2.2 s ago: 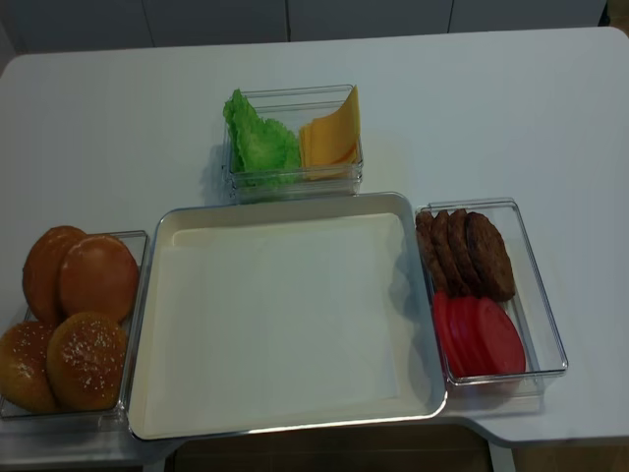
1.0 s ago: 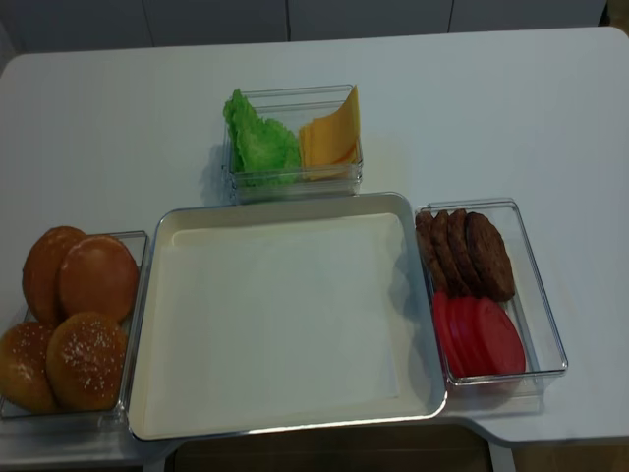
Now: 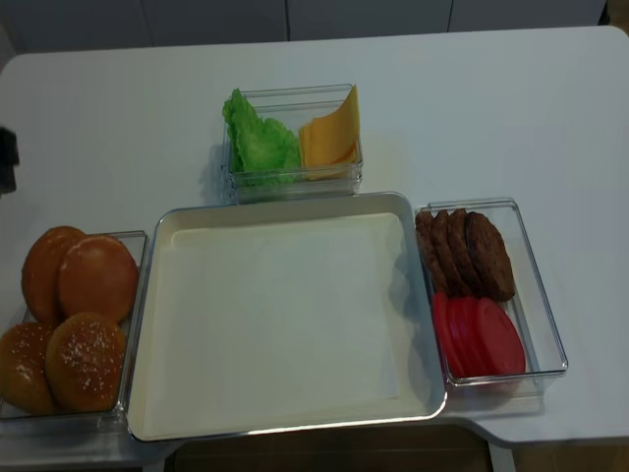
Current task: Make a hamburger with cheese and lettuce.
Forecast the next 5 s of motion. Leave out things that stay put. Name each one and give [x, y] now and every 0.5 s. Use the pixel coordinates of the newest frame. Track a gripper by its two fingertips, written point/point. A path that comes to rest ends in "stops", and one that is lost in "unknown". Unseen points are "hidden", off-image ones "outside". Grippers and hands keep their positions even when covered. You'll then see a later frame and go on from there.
black robot gripper: [14, 189]/[2, 193] outside [24, 211]/[10, 211] [35, 223]/[19, 223] [55, 243]/[35, 243] [59, 242]/[39, 242] [62, 247]/[42, 246] [61, 252]/[45, 248] [60, 255]/[48, 250] [59, 256]/[50, 250] [52, 247]/[43, 241]

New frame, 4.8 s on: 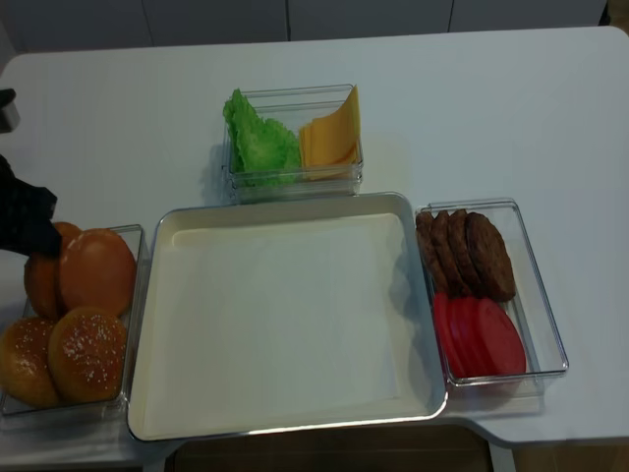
plain bottom bun: [56, 271] [43, 250] [39, 218] [78, 198] [121, 188] [145, 186] hidden hidden hidden hidden hidden
black robot gripper: [58, 255]/[49, 249] [40, 232]/[32, 227] [30, 205]/[22, 199] [69, 195]/[61, 187] [117, 189]/[107, 182] [165, 199]/[153, 193] [204, 227]/[193, 219] [244, 254]/[233, 246] [256, 266]/[245, 257] [264, 276]/[254, 267] [270, 282]/[259, 273]

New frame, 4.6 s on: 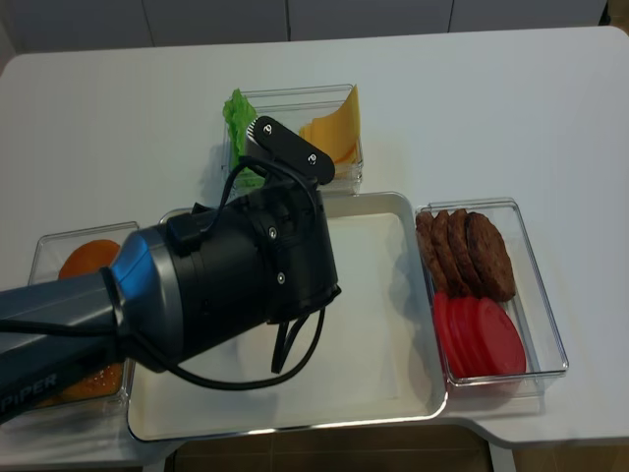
black robot gripper: [265, 277]/[255, 268] [271, 282]/[260, 274] [276, 288]/[265, 279] [281, 293]/[270, 285] [281, 295]/[270, 287] [281, 296]/[270, 288] stops

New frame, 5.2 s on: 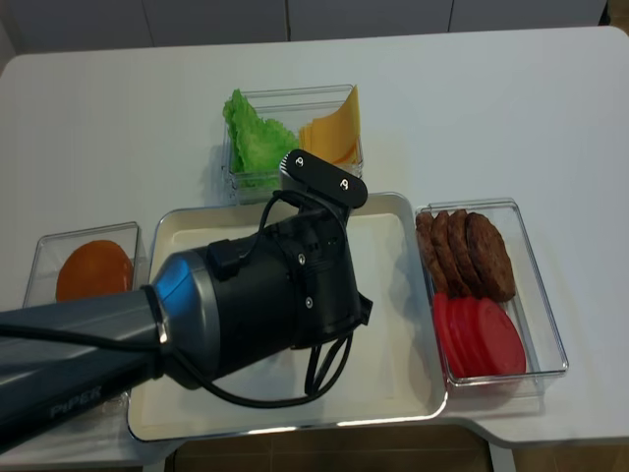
black robot gripper: [280, 300]/[265, 290] [285, 301]/[259, 289] [286, 303]/[258, 291] [254, 278]/[226, 271] [205, 257]/[176, 252] [108, 247]/[78, 249] [22, 310]/[0, 307] outside outside outside outside

